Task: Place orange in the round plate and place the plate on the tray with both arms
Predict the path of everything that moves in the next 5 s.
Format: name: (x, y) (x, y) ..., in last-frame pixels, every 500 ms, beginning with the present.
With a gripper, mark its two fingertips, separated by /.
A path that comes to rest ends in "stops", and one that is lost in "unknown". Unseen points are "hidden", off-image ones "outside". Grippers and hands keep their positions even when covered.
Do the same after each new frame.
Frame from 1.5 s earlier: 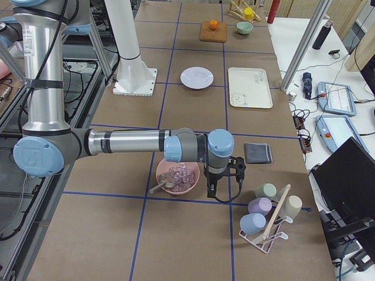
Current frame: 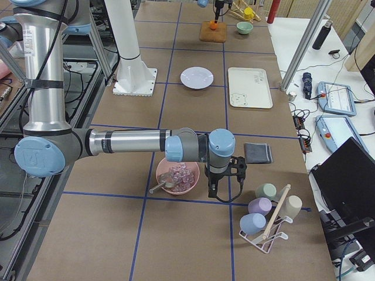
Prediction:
orange: (214, 25) (214, 25) (214, 25) (214, 24) (215, 20) (216, 17) (220, 20) (211, 38) (202, 56) (201, 66) (200, 77)
robot's left gripper: (216, 19)/(215, 25) (215, 23)/(214, 29) (215, 25)/(213, 30) (214, 25)/(213, 30) (213, 26)/(211, 30) (216, 19)/(216, 23) (222, 20)/(222, 24) (212, 38)/(213, 43) (202, 57)/(203, 63) (199, 73)/(200, 79) (198, 75)/(200, 81)
robot's right gripper: (212, 173)/(211, 193) (211, 173)/(210, 194) (211, 173)/(210, 194) (211, 173)/(210, 193) (211, 173)/(210, 193) (211, 173)/(210, 193) (211, 171)/(210, 191) (211, 169)/(211, 189) (216, 166)/(215, 185) (218, 164)/(216, 183) (219, 162)/(218, 181)

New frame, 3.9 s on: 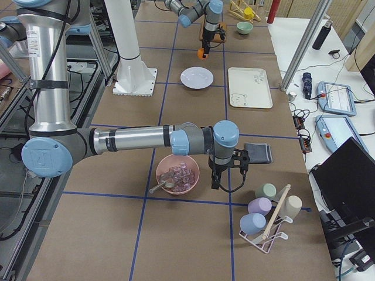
orange: (202, 53) (201, 64) (200, 74) (199, 80) (198, 80) (198, 80) (197, 80) hidden hidden (197, 80) (198, 80)
robot's left gripper: (203, 52)/(204, 58) (200, 70)/(201, 76) (198, 75)/(199, 81) (201, 65)/(203, 72) (214, 46)/(215, 52) (218, 38)/(219, 45) (219, 36)/(221, 43) (220, 36)/(221, 43) (222, 32)/(223, 39) (223, 29)/(224, 37) (223, 28)/(224, 35)
robot's right gripper: (215, 166)/(214, 186) (218, 164)/(215, 183) (219, 162)/(217, 181) (221, 157)/(221, 176) (218, 134)/(217, 152) (214, 110)/(211, 126) (206, 90)/(202, 104) (198, 79)/(196, 92) (197, 77)/(195, 91) (198, 74)/(196, 87) (197, 77)/(195, 90)

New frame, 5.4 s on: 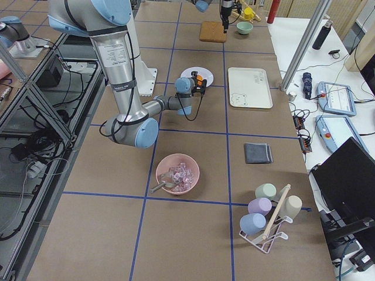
orange: (198, 80) (198, 80) (198, 80) (198, 79) (198, 79) (198, 79) (198, 79) (199, 77) (199, 76) (200, 74) (201, 73)
robot's right gripper: (197, 77)/(194, 90) (196, 78)/(194, 91) (197, 77)/(194, 90) (197, 76)/(195, 89) (197, 76)/(195, 89) (197, 76)/(195, 88) (198, 74)/(195, 87) (198, 73)/(196, 85) (199, 70)/(196, 83) (199, 70)/(197, 80) (199, 71)/(198, 78)

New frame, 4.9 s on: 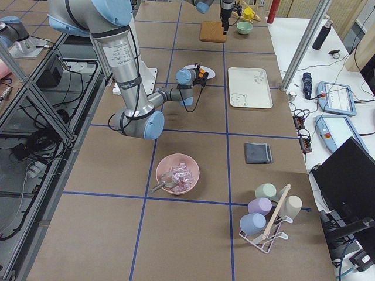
orange: (201, 73) (202, 71) (204, 68) (209, 64) (227, 66) (243, 69) (252, 71) (256, 74) (257, 76) stops
round white plate: (199, 73) (200, 71) (201, 69) (205, 65) (223, 67) (238, 70) (247, 72) (252, 75) (254, 77) stops
robot's left gripper: (223, 29)/(224, 36) (223, 29)/(224, 37) (223, 29)/(224, 37) (223, 29)/(224, 36) (224, 28)/(225, 36) (224, 28)/(226, 35) (228, 23)/(228, 30) (230, 17)/(230, 25) (232, 14)/(232, 21) stops
robot's right gripper: (199, 71)/(197, 78) (199, 72)/(198, 77) (199, 72)/(199, 73) (202, 68)/(202, 68) (216, 68)/(215, 69) (234, 71)/(234, 72) (244, 72)/(244, 73) (246, 75)/(246, 75) (247, 76)/(247, 76) stops

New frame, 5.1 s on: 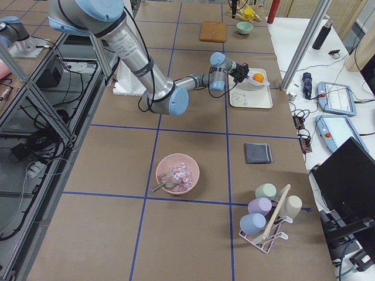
robot's left gripper: (233, 13)/(233, 20) (233, 13)/(233, 20) (233, 13)/(233, 20) (233, 12)/(233, 20) (233, 12)/(233, 20) (232, 10)/(232, 17) (231, 5)/(229, 12) outside outside/(218, 0) outside/(214, 1) outside/(213, 1)
robot's right gripper: (248, 77)/(248, 78) (248, 78)/(248, 79) (249, 78)/(245, 84) (245, 82)/(239, 94) (239, 88)/(235, 100) (241, 108)/(240, 121) (233, 136)/(235, 151) (224, 155)/(229, 172) (220, 166)/(225, 185) (214, 174)/(217, 194) (211, 175)/(213, 195)

